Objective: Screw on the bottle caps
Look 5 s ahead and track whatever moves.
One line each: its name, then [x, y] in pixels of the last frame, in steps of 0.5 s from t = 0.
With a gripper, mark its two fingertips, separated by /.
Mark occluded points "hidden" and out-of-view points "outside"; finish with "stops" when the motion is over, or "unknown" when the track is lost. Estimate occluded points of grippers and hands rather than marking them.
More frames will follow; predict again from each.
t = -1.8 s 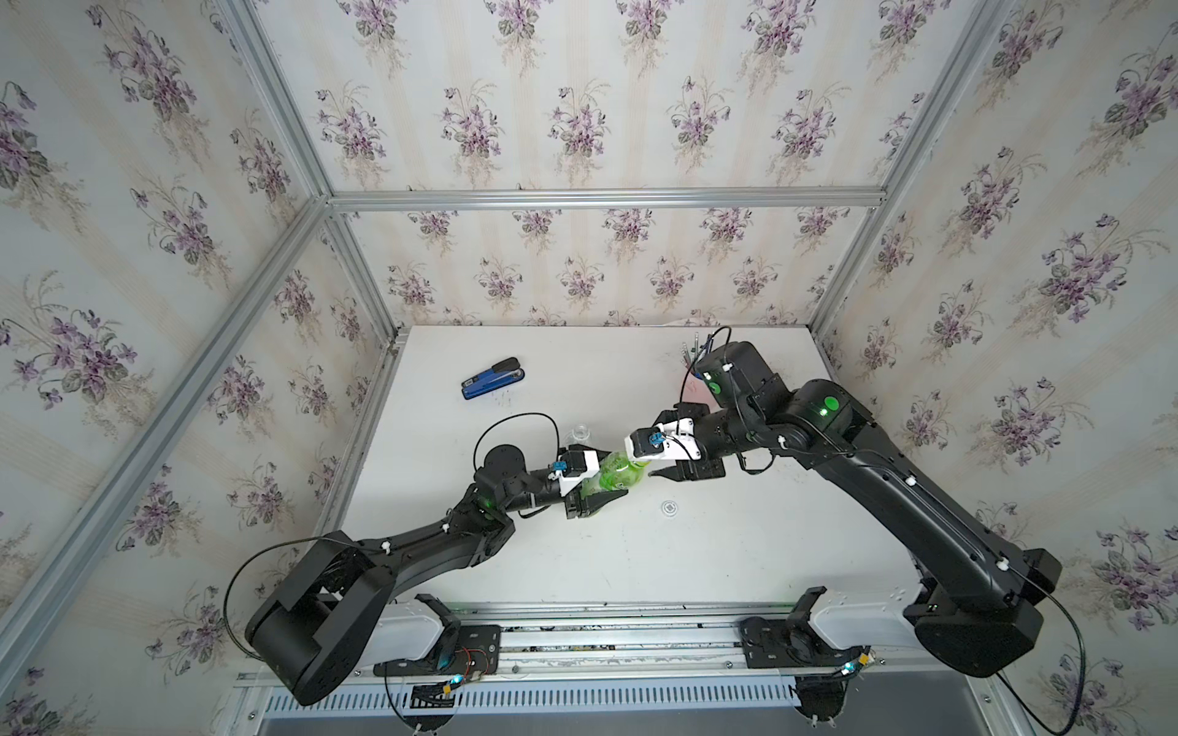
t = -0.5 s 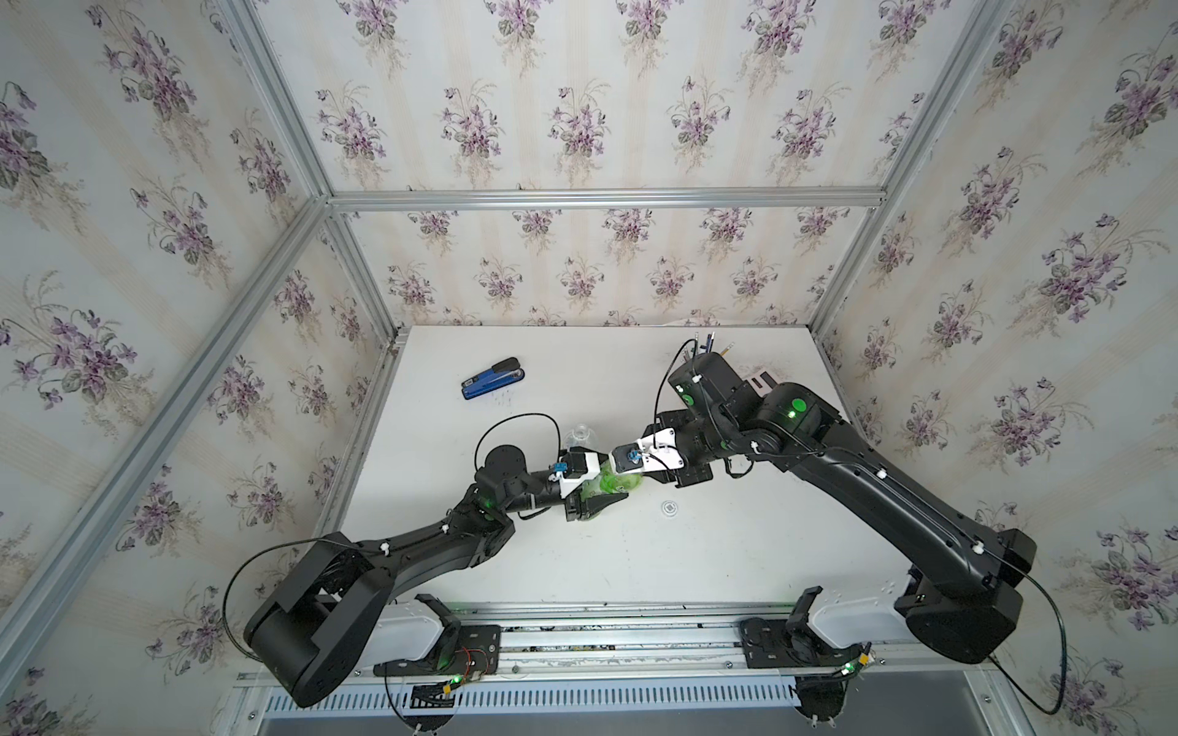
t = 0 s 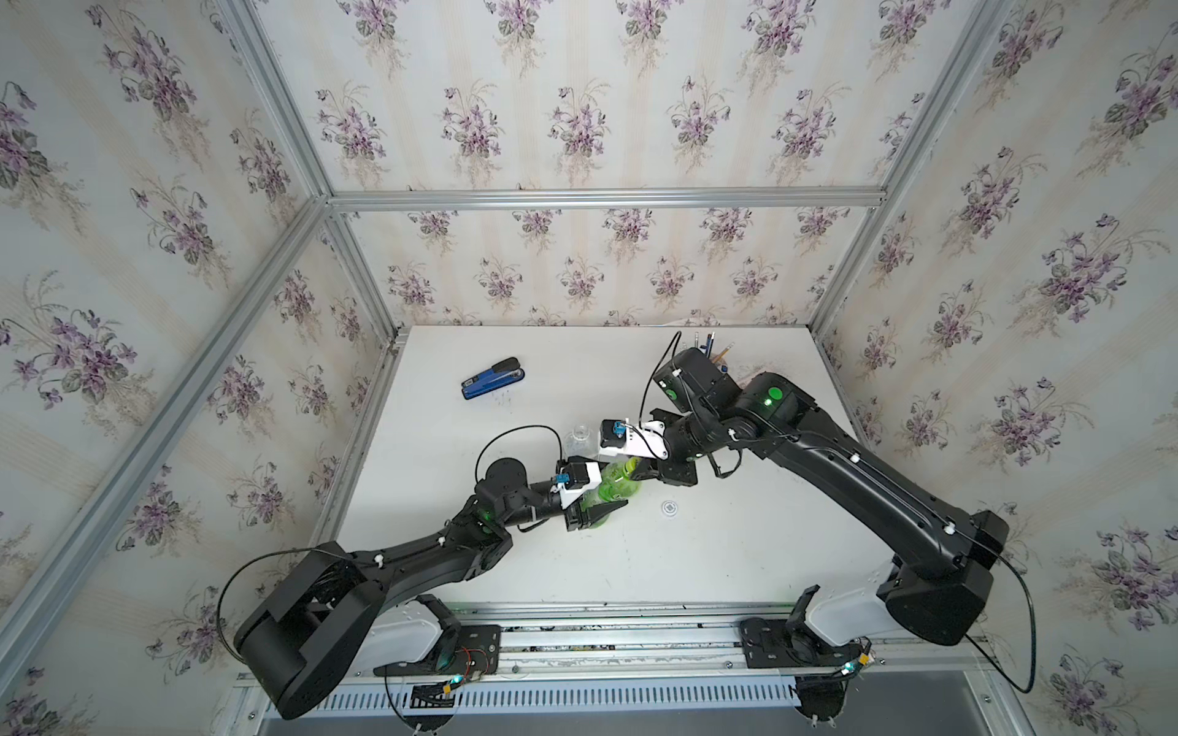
yellow bottle cap: [633, 464] [630, 458] [625, 451] [622, 438] stops
robot's left gripper: [617, 465]/[627, 499] [608, 458]/[623, 488] [605, 446]/[624, 475] stops
robot's right gripper: [632, 476]/[631, 462] [619, 464]/[626, 454] [613, 459]/[630, 450] [598, 436]/[641, 414] [626, 415]/[671, 392] [621, 428]/[663, 404] [618, 431]/[659, 408] [640, 400]/[669, 394] [625, 414]/[638, 415] [613, 418]/[624, 418] [617, 423]/[631, 420]

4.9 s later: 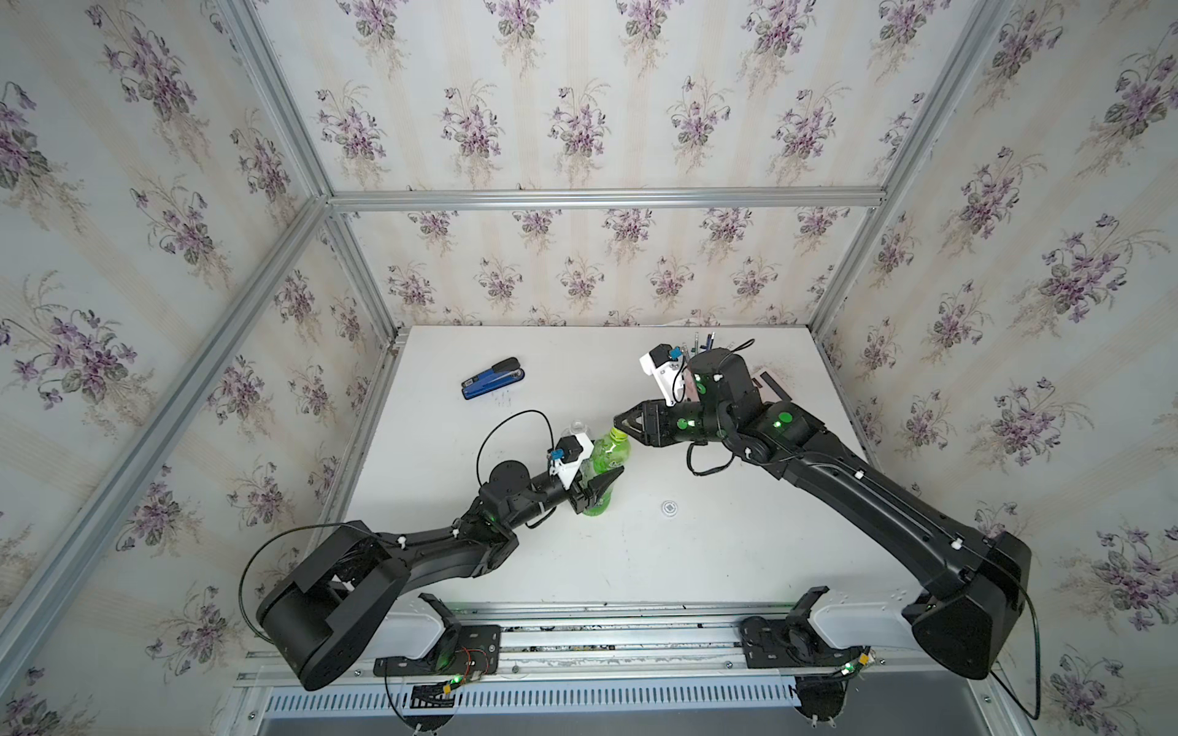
robot's right gripper: [616, 423]/[627, 421] [615, 414]/[634, 407] [610, 413]/[621, 406] [613, 413]/[619, 410] [616, 418]/[621, 414] [622, 423]/[631, 416] [606, 405]/[614, 400] [609, 411]/[613, 409] [615, 417]/[619, 415] [615, 429]/[626, 420] [643, 444]/[669, 394]

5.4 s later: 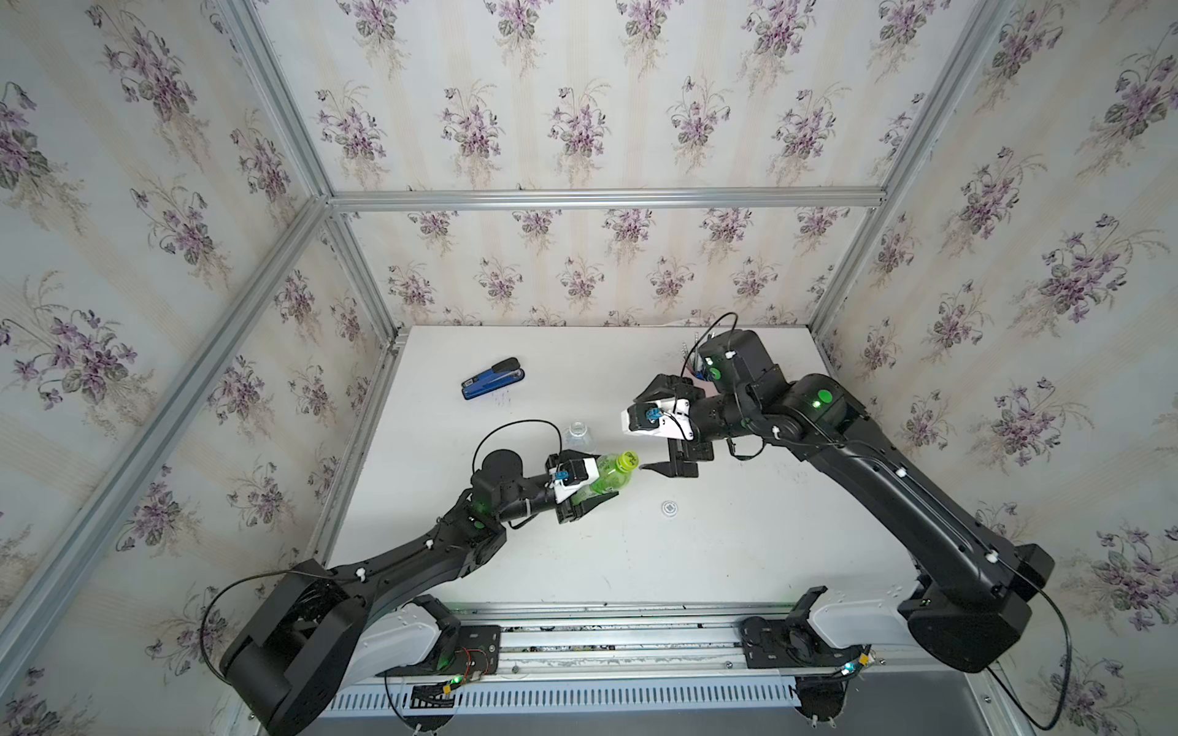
robot's right gripper: [643, 465]/[637, 404] [644, 477]/[635, 447] [636, 474]/[630, 455] [630, 479]/[631, 464] [628, 470]/[641, 474] [638, 453]/[669, 414] [650, 486]/[640, 451] [652, 484]/[642, 465] [651, 481]/[640, 459] [646, 480]/[642, 470] [626, 469]/[632, 462]

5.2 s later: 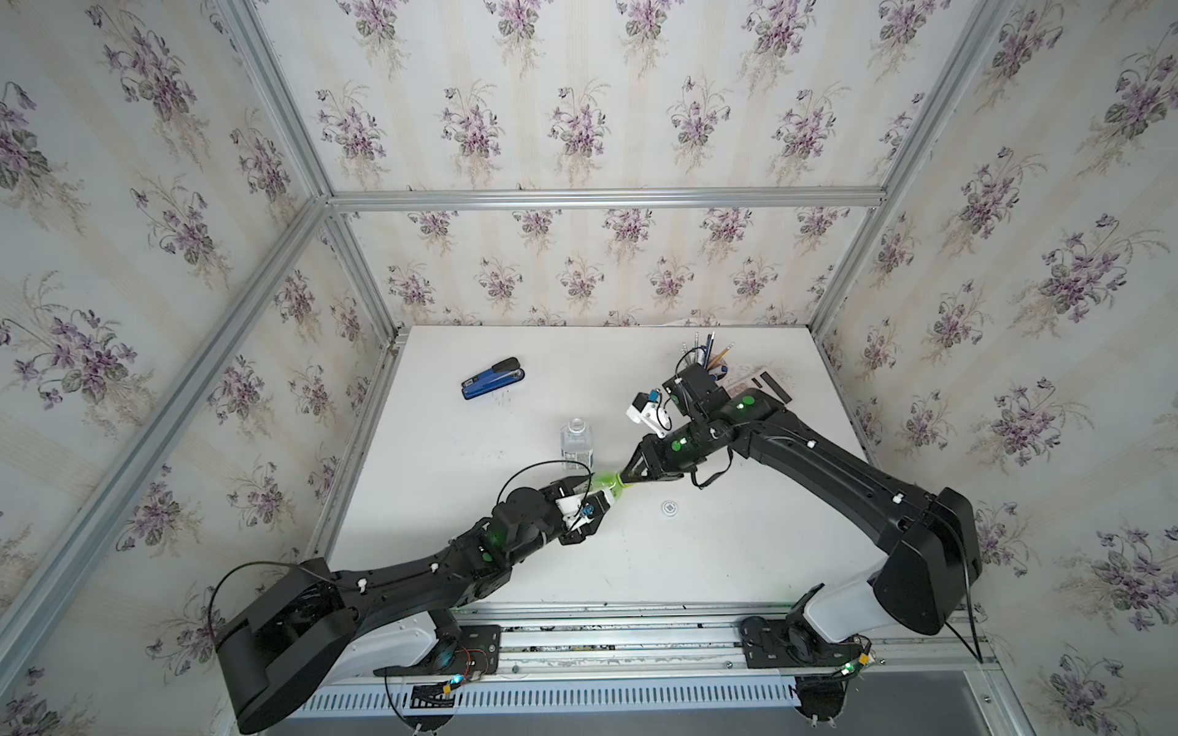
yellow bottle cap: [622, 480] [624, 456] [635, 462] hidden hidden [625, 472] [629, 477] [626, 454] hidden hidden [630, 478]
robot's left gripper: [596, 474]/[609, 502] [592, 451]/[607, 478] [608, 462]/[618, 493] [612, 467]/[621, 499] [612, 468]/[621, 499] [596, 468]/[609, 496] [598, 474]/[611, 500] [598, 454]/[612, 482] [611, 467]/[621, 498] [613, 473]/[621, 505] [606, 476]/[616, 506]
robot's right gripper: [624, 480]/[632, 479] [636, 452]/[658, 443] [659, 472]/[654, 437] [655, 481]/[640, 455] [645, 474]/[640, 465] [622, 474]/[626, 466] [620, 478]/[631, 486] [645, 449]/[677, 424] [640, 487]/[640, 442] [644, 492]/[638, 470] [635, 483]/[634, 469]

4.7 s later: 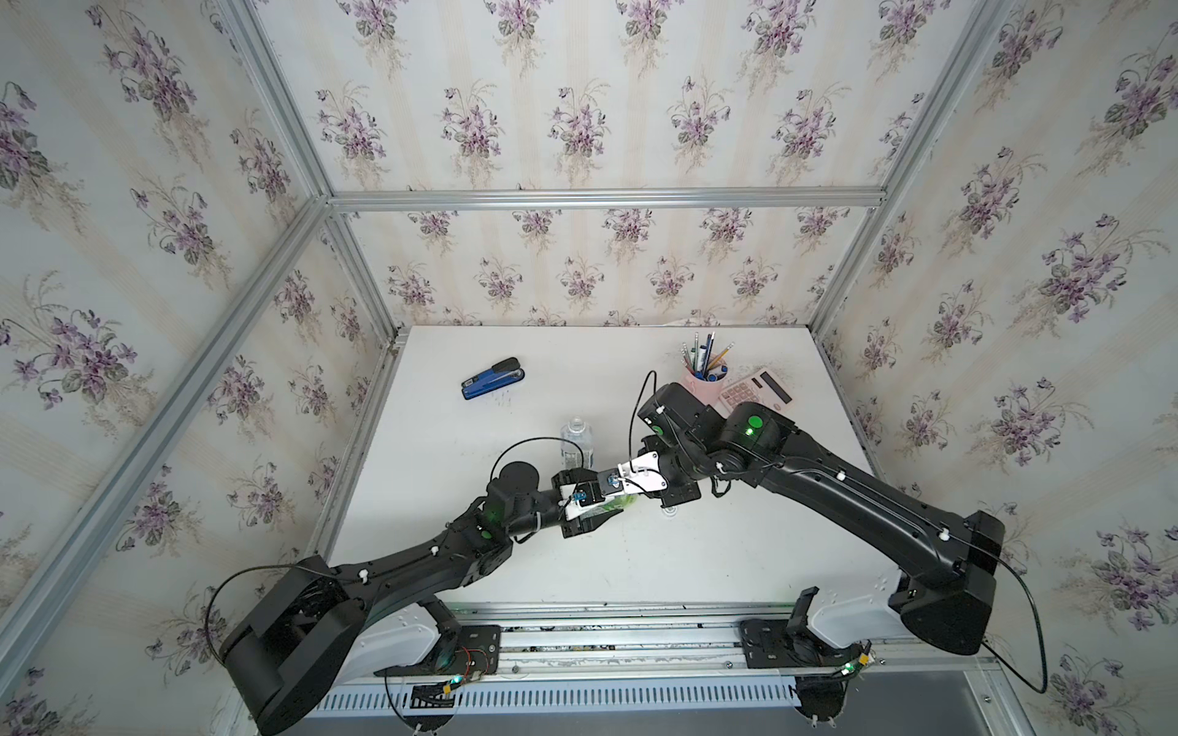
green plastic bottle: [602, 499] [598, 495] [602, 489] [614, 477] [617, 477] [625, 446] [630, 394] [629, 393] [636, 394] [646, 391] [649, 388]
yellow bottle cap: hidden [628, 479] [632, 466] [642, 439] [644, 434] [647, 407] [641, 359] [633, 357] [638, 358] [651, 357] [655, 354]
robot's left gripper: [613, 475]/[621, 507] [599, 473]/[612, 501] [608, 464]/[623, 491] [619, 443]/[639, 466] [625, 444]/[645, 467] [612, 433]/[648, 475] [536, 429]/[579, 453] [534, 438]/[576, 459] stops
robot's right gripper: [642, 488]/[638, 475] [622, 476]/[627, 467] [620, 464]/[636, 468] [631, 436]/[651, 434] [631, 427]/[641, 423] [632, 407]/[642, 401] [634, 350]/[645, 345] [621, 356]/[631, 352] [617, 361]/[642, 349] [638, 359]/[657, 353] [638, 359]/[662, 353]

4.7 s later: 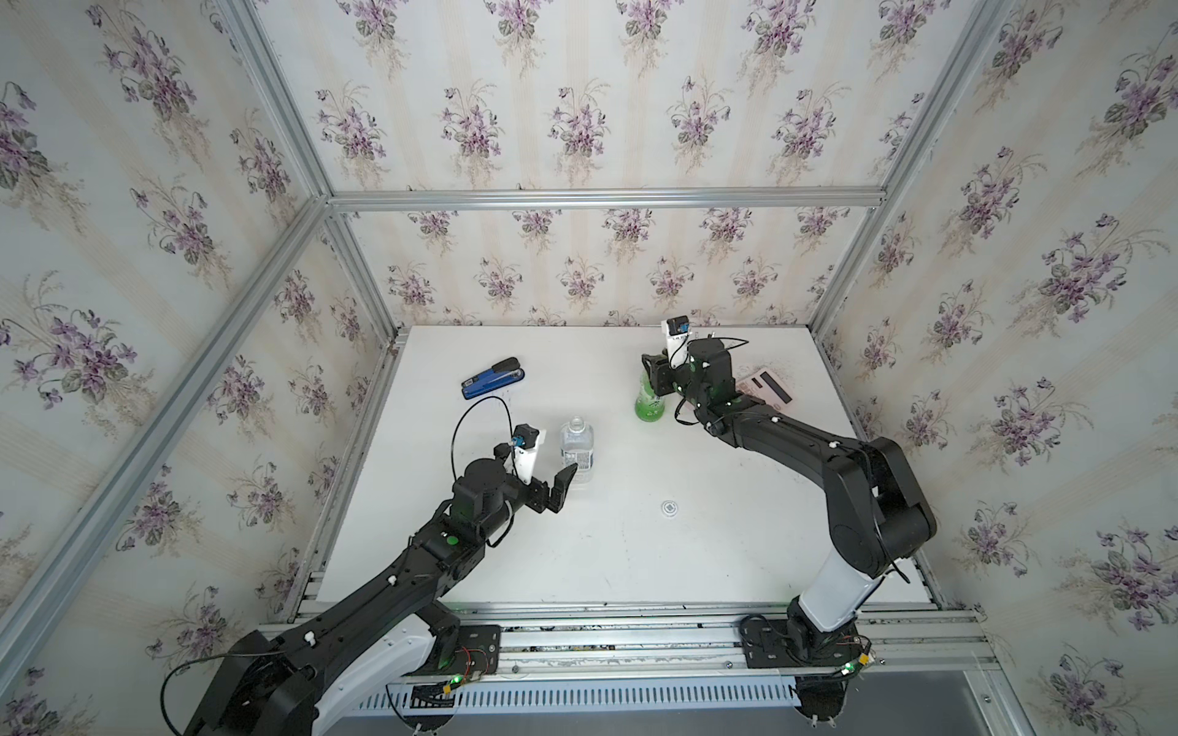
robot's left gripper: [534, 442]/[575, 465] [535, 442]/[576, 465] [539, 446]/[578, 471] [541, 431]/[575, 460] [559, 419]/[583, 453] [588, 436]/[605, 472] [589, 433]/[607, 461] [568, 419]/[590, 441] stops
robot's right gripper: [642, 358]/[661, 353] [636, 357]/[665, 349] [636, 354]/[669, 344] [649, 348]/[691, 337] [662, 450]/[702, 444] [655, 480]/[698, 467] [649, 485]/[688, 476] [650, 484]/[682, 477] [665, 512]/[685, 508] stops

